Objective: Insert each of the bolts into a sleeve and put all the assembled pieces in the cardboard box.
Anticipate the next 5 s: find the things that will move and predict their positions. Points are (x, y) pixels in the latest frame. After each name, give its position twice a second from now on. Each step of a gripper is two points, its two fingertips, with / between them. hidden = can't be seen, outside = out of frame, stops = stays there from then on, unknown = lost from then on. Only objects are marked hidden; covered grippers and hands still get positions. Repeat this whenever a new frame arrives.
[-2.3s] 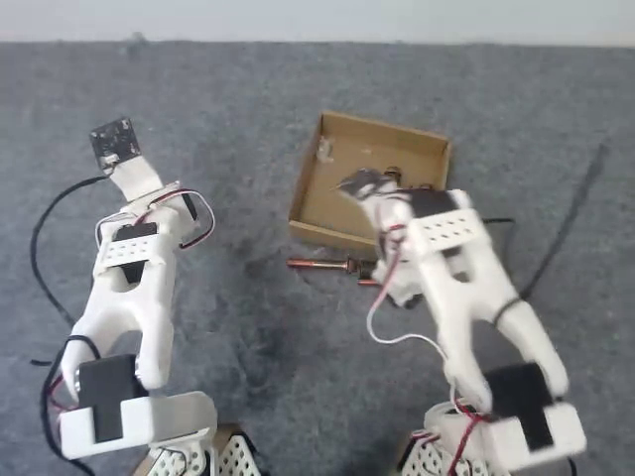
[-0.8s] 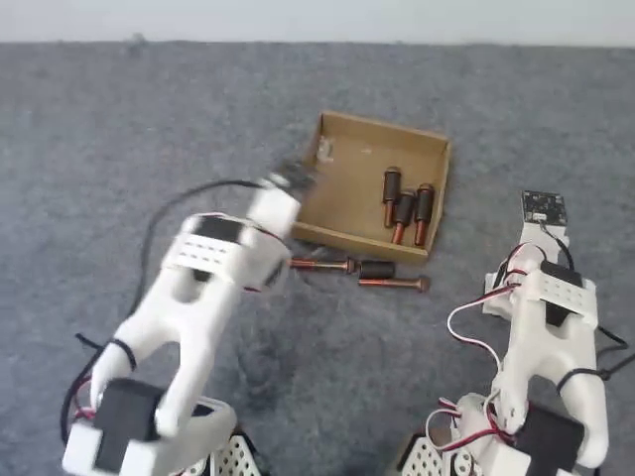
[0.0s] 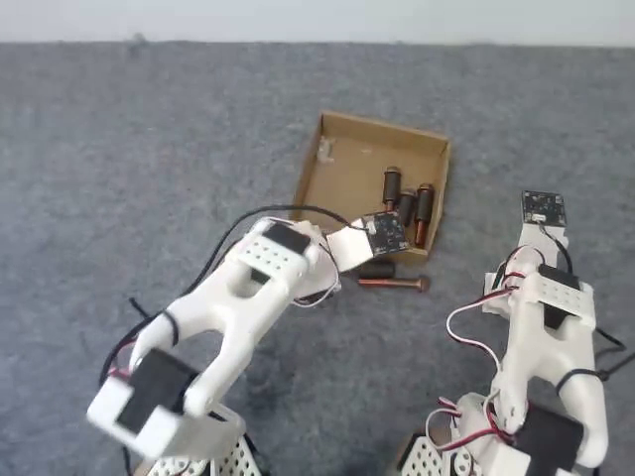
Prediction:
copper bolt: hidden hidden hidden hidden hidden hidden (256, 240) (241, 230) stops
black sleeve: hidden hidden hidden hidden hidden hidden hidden hidden hidden (359, 188) (338, 221)
left gripper: (314, 258)/(326, 287) (322, 252)/(330, 281) (329, 251)/(333, 276) (332, 257)/(334, 272) (322, 256)/(327, 268) (288, 249)/(298, 256) (249, 237)/(261, 239) (235, 227)/(247, 228) stops
right gripper: (501, 301)/(519, 304) (501, 301)/(519, 304) (501, 301)/(519, 304) (501, 301)/(519, 304) (500, 303)/(518, 306) (494, 304)/(512, 306) (478, 299)/(495, 301) (446, 277)/(464, 280) (401, 238)/(421, 238) (357, 199)/(379, 196) (327, 224)/(349, 219)

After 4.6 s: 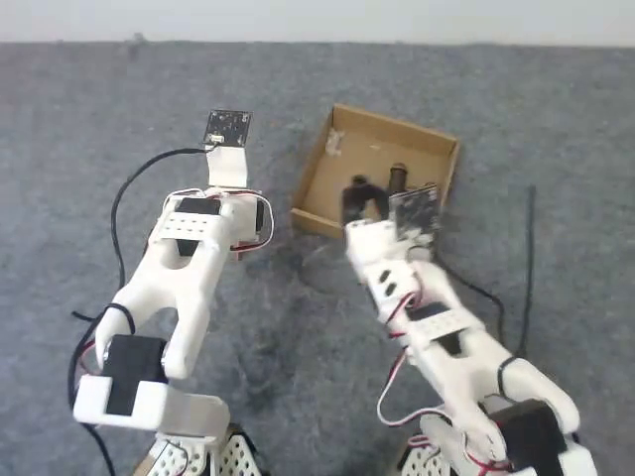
copper bolt: (241, 228) (241, 228) hidden hidden hidden (279, 205) (290, 206) (292, 206) (283, 198) (287, 195) (301, 200)
black sleeve: (359, 188) (333, 229) (322, 252) (322, 264) (322, 266) (323, 266) (323, 266) (323, 264) (320, 255) stops
left gripper: (235, 225)/(247, 226) (235, 225)/(247, 226) (235, 218)/(247, 219) (235, 205)/(247, 206) (256, 202)/(268, 204) (272, 196)/(285, 198) (283, 194)/(296, 196) (285, 194)/(298, 196) (276, 184)/(290, 186) (280, 182)/(294, 184) (293, 189)/(307, 191)
right gripper: (348, 191)/(370, 187) (322, 232)/(343, 227) (312, 256)/(332, 249) (312, 269)/(332, 260) (312, 271)/(332, 262) (312, 271)/(333, 262) (313, 271)/(333, 263) (312, 270)/(333, 262) (310, 261)/(330, 252) stops

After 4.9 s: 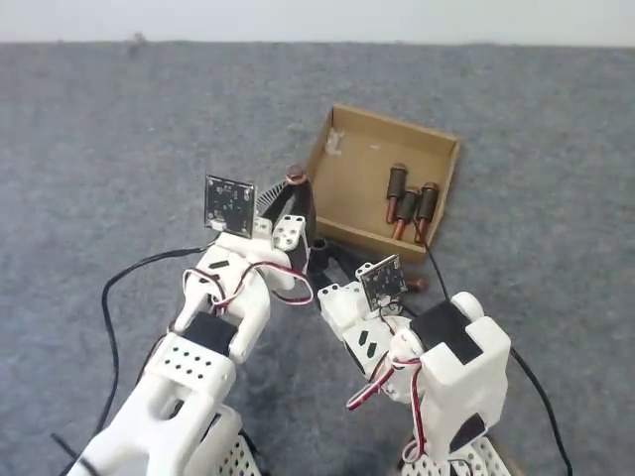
copper bolt: (298, 196) (313, 216) (315, 219) (315, 219) (316, 220) (322, 222) (324, 224) (324, 226) (313, 224) (282, 211) (268, 200)
black sleeve: (319, 251) (319, 251) (320, 251) (322, 252) (323, 253) (326, 257) (329, 262) (331, 265) (329, 262) (319, 254) (308, 250)
left gripper: (290, 184)/(304, 186) (306, 205)/(319, 208) (308, 209)/(321, 212) (308, 209)/(321, 212) (309, 210)/(323, 212) (315, 212)/(329, 215) (317, 214)/(331, 217) (317, 216)/(331, 219) (306, 215)/(320, 217) (275, 202)/(288, 202) (259, 189)/(273, 188)
right gripper: (309, 257)/(329, 248) (309, 257)/(329, 248) (310, 257)/(330, 248) (311, 258)/(331, 249) (312, 259)/(333, 250) (315, 263)/(336, 254) (318, 268)/(339, 259) (321, 271)/(341, 263) (319, 267)/(339, 260) (310, 259)/(330, 251) (298, 256)/(318, 246)

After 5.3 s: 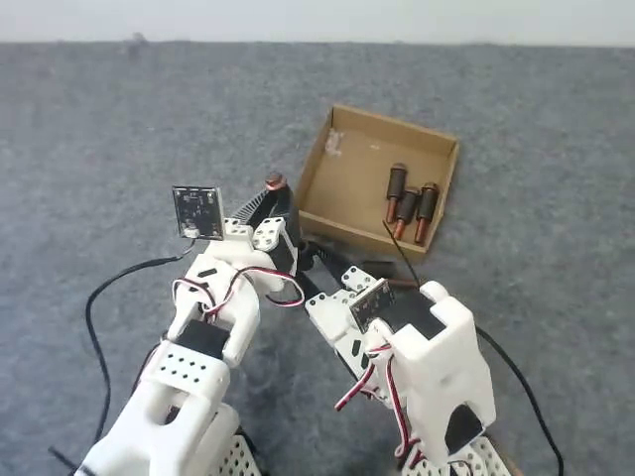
copper bolt: (279, 201) (289, 209) (290, 211) (288, 212) (290, 219) (295, 234) (301, 248) (306, 255) (313, 256) (323, 257) (333, 259)
black sleeve: (304, 253) (305, 253) (307, 253) (308, 255) (308, 256) (308, 257) (307, 258) (309, 257) (314, 257) (324, 257) (334, 258)
left gripper: (270, 191)/(285, 191) (282, 200)/(296, 200) (282, 202)/(297, 203) (281, 204)/(295, 205) (282, 210)/(297, 212) (287, 226)/(302, 227) (293, 241)/(307, 243) (285, 236)/(322, 244) (269, 225)/(333, 239) (253, 241)/(300, 250) (237, 257)/(267, 261)
right gripper: (295, 259)/(314, 247) (296, 259)/(315, 247) (298, 259)/(316, 247) (298, 261)/(317, 249) (299, 262)/(318, 250) (299, 263)/(318, 251) (299, 264)/(318, 252) (300, 263)/(321, 252) (304, 262)/(325, 252) (314, 261)/(335, 252) (323, 260)/(345, 253)

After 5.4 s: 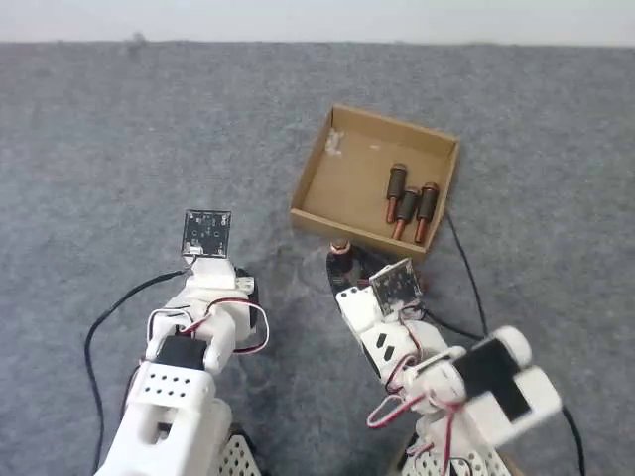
copper bolt: (341, 260) (345, 268) (382, 265) (409, 262) (406, 172) (388, 175) (377, 179) hidden hidden (377, 178) (377, 178)
black sleeve: (341, 258) (345, 266) (382, 262) (409, 258) hidden hidden hidden hidden hidden (377, 171) (377, 171)
right gripper: (330, 260)/(352, 253) (335, 271)/(356, 264) (371, 266)/(393, 260) (407, 239)/(428, 236) (410, 186)/(430, 186) (380, 168)/(399, 168) (367, 171)/(387, 171) (374, 183)/(400, 182) (378, 237)/(405, 228) (368, 288)/(388, 268) (362, 294)/(377, 271)

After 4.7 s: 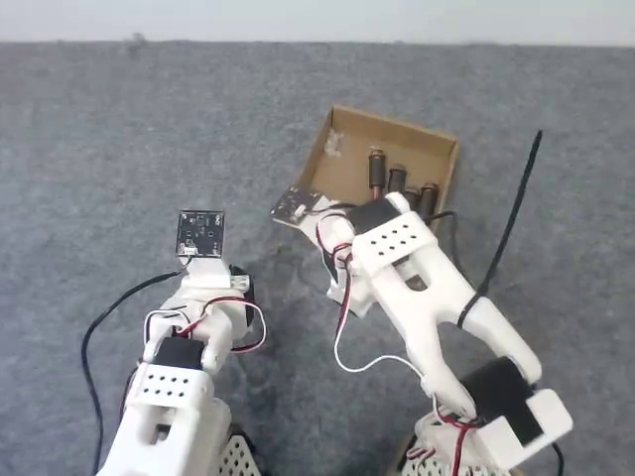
black sleeve: hidden hidden hidden hidden hidden (426, 279) (461, 291) (497, 303) (519, 310) stops
copper bolt: (394, 283) (394, 283) hidden hidden hidden (392, 304) (392, 304) (392, 304) (392, 304) hidden (392, 304)
left gripper: (219, 267)/(235, 267) (219, 267)/(235, 267) (219, 267)/(235, 267) (219, 267)/(235, 267) (219, 267)/(235, 267) (223, 268)/(239, 269) (243, 272)/(257, 277) (262, 277)/(275, 286) (292, 285)/(301, 300) (336, 299)/(340, 320) (375, 295)/(375, 322)
right gripper: (361, 300)/(378, 278) (363, 290)/(376, 266) (374, 284)/(380, 259) (375, 278)/(379, 260) (394, 278)/(405, 265) (417, 281)/(433, 273) (452, 290)/(469, 288) (488, 300)/(505, 302) (510, 306)/(528, 311) stops

